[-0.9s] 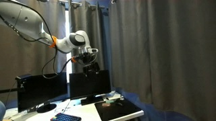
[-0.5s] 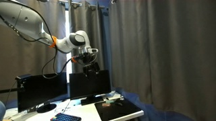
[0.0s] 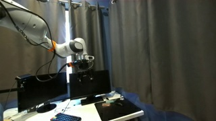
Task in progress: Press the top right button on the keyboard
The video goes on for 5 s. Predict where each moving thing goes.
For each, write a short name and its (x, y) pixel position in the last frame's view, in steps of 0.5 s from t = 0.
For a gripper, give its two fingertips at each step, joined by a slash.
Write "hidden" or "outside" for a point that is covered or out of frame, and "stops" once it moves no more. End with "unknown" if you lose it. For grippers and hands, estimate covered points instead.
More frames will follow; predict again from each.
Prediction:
gripper: (92, 83)/(83, 84) (79, 99)/(69, 99) (78, 101)/(69, 101) (78, 107)/(70, 106) (78, 113)/(75, 113) (78, 115)/(78, 115) (79, 116)/(79, 116) (80, 117)/(80, 117) (82, 112)/(81, 111) (83, 106)/(77, 105) (78, 99)/(69, 98)

